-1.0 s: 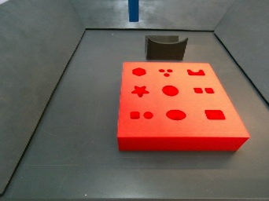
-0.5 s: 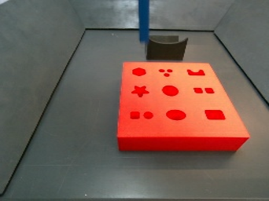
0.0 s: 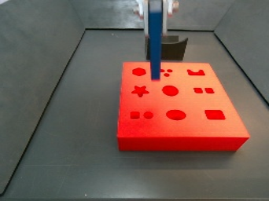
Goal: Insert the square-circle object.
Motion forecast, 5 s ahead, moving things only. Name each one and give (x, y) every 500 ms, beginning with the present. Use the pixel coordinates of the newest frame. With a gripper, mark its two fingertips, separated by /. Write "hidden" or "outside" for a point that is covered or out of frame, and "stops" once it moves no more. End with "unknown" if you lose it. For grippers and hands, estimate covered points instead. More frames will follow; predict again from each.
blue square-circle peg: (156, 42) (157, 63) (148, 76) (143, 78) (144, 77) (146, 78) (147, 83) (144, 89) (142, 92) (140, 99) hidden
gripper: (168, 33)/(142, 35) (170, 56)/(144, 54) (160, 73)/(140, 66) (151, 77)/(137, 66) (147, 78)/(141, 65) (146, 81)/(144, 67) (150, 86)/(149, 72) (142, 93)/(143, 79) (142, 96)/(142, 82) (140, 104)/(141, 90) (145, 118)/(145, 103)

